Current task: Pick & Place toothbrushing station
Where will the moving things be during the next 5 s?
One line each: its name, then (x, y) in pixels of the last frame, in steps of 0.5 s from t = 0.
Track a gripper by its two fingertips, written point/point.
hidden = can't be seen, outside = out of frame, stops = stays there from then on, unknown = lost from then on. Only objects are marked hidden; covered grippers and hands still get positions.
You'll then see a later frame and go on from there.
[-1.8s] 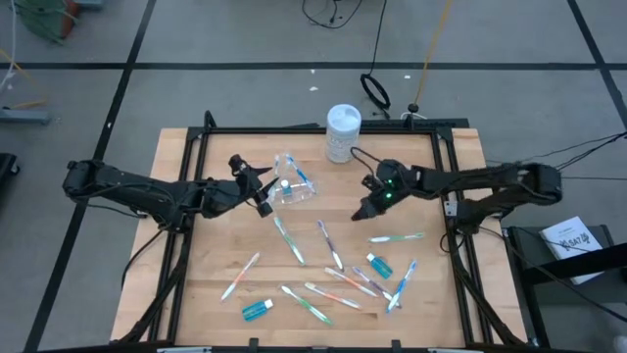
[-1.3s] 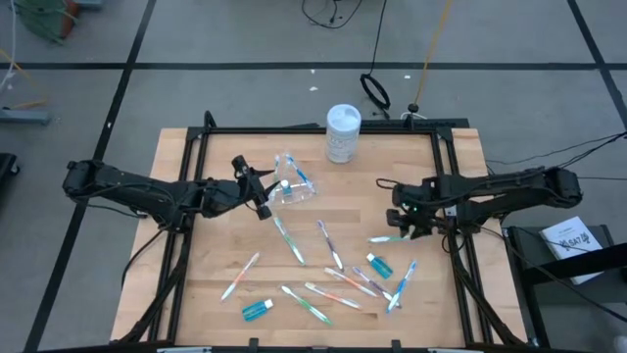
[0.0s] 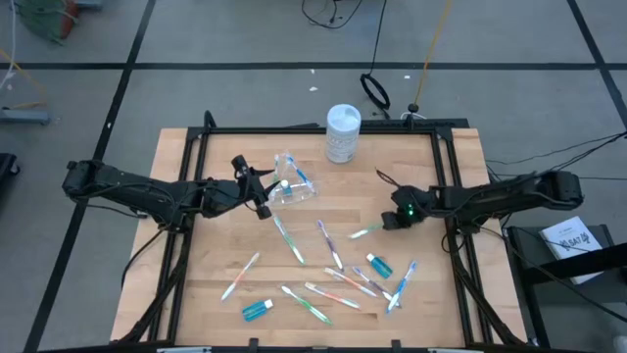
green toothbrush: (374, 227) (373, 225) (372, 224) (373, 223) (373, 221) (368, 216) (342, 192) (317, 171) (314, 171) (312, 169) (310, 167)
robot's left gripper: (275, 170)/(280, 181) (275, 170)/(280, 180) (275, 171)/(280, 180) (275, 171)/(280, 180) (275, 171)/(280, 181) (275, 171)/(280, 181) (275, 171)/(280, 181) (275, 171)/(281, 181) (275, 171)/(281, 181) (272, 179)/(277, 188) (257, 234)/(259, 242)
robot's right gripper: (381, 226)/(381, 226) (367, 214)/(367, 213) (380, 223)/(383, 220) (386, 208)/(392, 208) (383, 206)/(389, 206) (368, 195)/(369, 195) (357, 152)/(358, 151) (318, 146)/(319, 145) (316, 157)/(317, 156) (316, 164)/(319, 160) (315, 175)/(318, 170)

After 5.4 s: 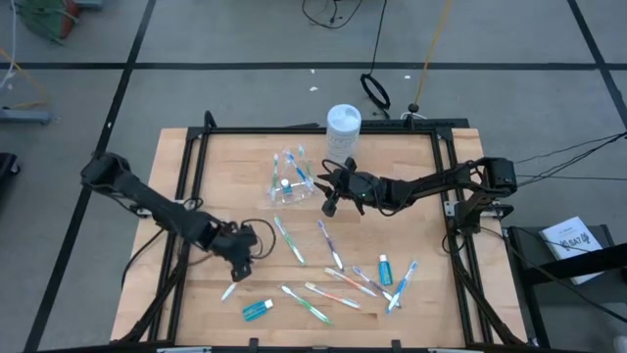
orange toothbrush: (240, 277) (237, 269) (241, 249) (258, 204) (274, 177) (276, 177) (275, 170) (275, 174) stops
robot's left gripper: (249, 254)/(252, 263) (248, 256)/(251, 264) (256, 246)/(256, 247) (263, 182)/(263, 182) (279, 163)/(279, 163) (273, 168)/(273, 169) (272, 158)/(272, 158) (272, 165)/(272, 165) (273, 173)/(275, 176) (267, 169)/(274, 175) (268, 170)/(275, 177)
robot's right gripper: (315, 181)/(318, 176) (315, 181)/(318, 176) (315, 181)/(318, 176) (314, 181)/(317, 175) (314, 180)/(317, 175) (314, 180)/(317, 174) (314, 180)/(316, 174) (314, 180)/(316, 174) (316, 185)/(318, 179) (320, 209)/(321, 203) (323, 232)/(325, 223)

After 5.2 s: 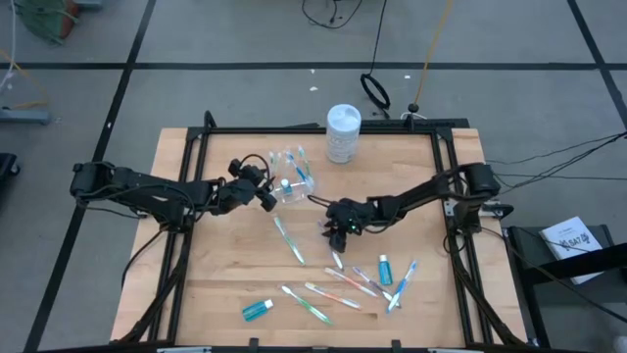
purple toothbrush: (330, 245) (325, 219) (319, 192) (313, 176) (309, 173) (307, 173) (310, 176) (312, 178) stops
robot's left gripper: (268, 170)/(275, 177) (267, 168)/(274, 174) (267, 167)/(274, 174) (267, 167)/(274, 174) (267, 168)/(274, 175) (267, 168)/(274, 175) (269, 169)/(275, 177) (280, 205)/(285, 212) (274, 228)/(280, 232) (281, 212)/(288, 216) (281, 219)/(287, 223)
robot's right gripper: (322, 234)/(325, 227) (319, 221)/(321, 216) (320, 197)/(320, 197) (310, 156)/(310, 156) (303, 150)/(303, 150) (304, 168)/(304, 168) (311, 173)/(313, 170) (329, 178)/(332, 171) (346, 182)/(348, 175) stops

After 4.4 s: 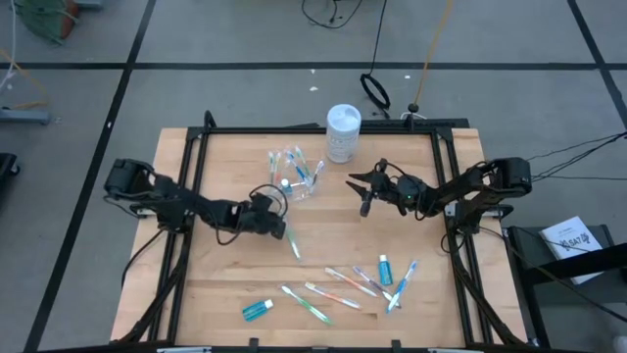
green toothbrush: (290, 235) (290, 238) (287, 231) (282, 215) (280, 176) (278, 169) (275, 172) stops
robot's left gripper: (276, 214)/(283, 218) (280, 219)/(287, 223) (286, 220)/(288, 223) (292, 214)/(292, 214) (274, 153)/(274, 153) (280, 160)/(280, 160) (272, 171)/(272, 172) (272, 172)/(276, 176) (271, 183)/(278, 192) (289, 260)/(290, 268) (301, 268)/(301, 278)

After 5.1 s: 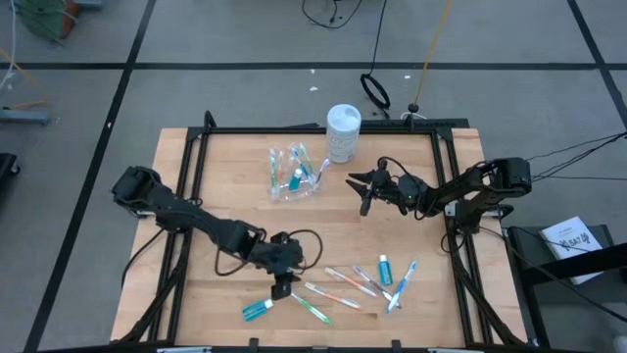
small blue mouthwash bottle: (257, 310) (257, 310) (257, 310) (257, 310) hidden (295, 195) (296, 170) (297, 172) hidden hidden (295, 183)
robot's left gripper: (299, 268)/(300, 280) (284, 284)/(286, 298) (265, 300)/(268, 314) (266, 296)/(269, 308) (272, 294)/(275, 299) (292, 200)/(298, 203) (297, 154)/(302, 156) (295, 165)/(301, 166) (300, 169)/(307, 172) (296, 164)/(310, 170) (314, 188)/(321, 198)
robot's right gripper: (346, 180)/(348, 175) (346, 178)/(348, 173) (346, 188)/(348, 183) (346, 192)/(348, 187) (350, 198)/(352, 194) (349, 197)/(351, 193) (348, 206)/(350, 201) (347, 212)/(349, 207) (347, 212)/(349, 208) (347, 212)/(349, 207) (345, 220)/(346, 216)

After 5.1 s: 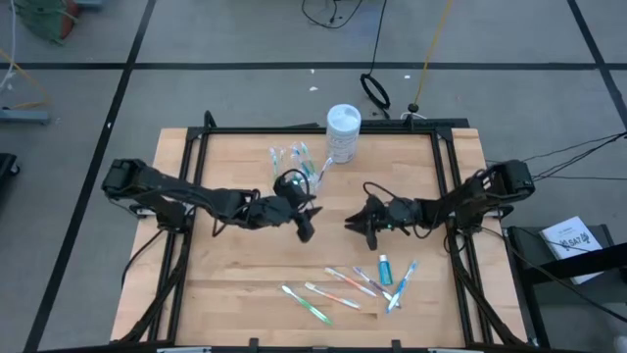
blue toothbrush: (401, 286) (401, 286) (401, 286) (401, 286) (398, 282) (395, 277) (394, 273) (395, 271) (405, 261) (369, 227) (361, 221)
robot's left gripper: (316, 196)/(322, 206) (319, 211)/(323, 221) (319, 211)/(323, 221) (319, 210)/(323, 220) (319, 210)/(323, 220) (319, 210)/(323, 220) (320, 210)/(324, 220) (320, 210)/(324, 220) (320, 209)/(324, 219) (321, 212)/(324, 222) (345, 210)/(349, 220)
robot's right gripper: (344, 226)/(345, 221) (342, 275)/(342, 270) (370, 288)/(372, 283) (400, 286)/(404, 282) (403, 270)/(408, 268) (399, 257)/(404, 255) (392, 252)/(397, 249) (392, 253)/(396, 251) (388, 248)/(388, 248) (359, 216)/(359, 216) (355, 210)/(355, 209)

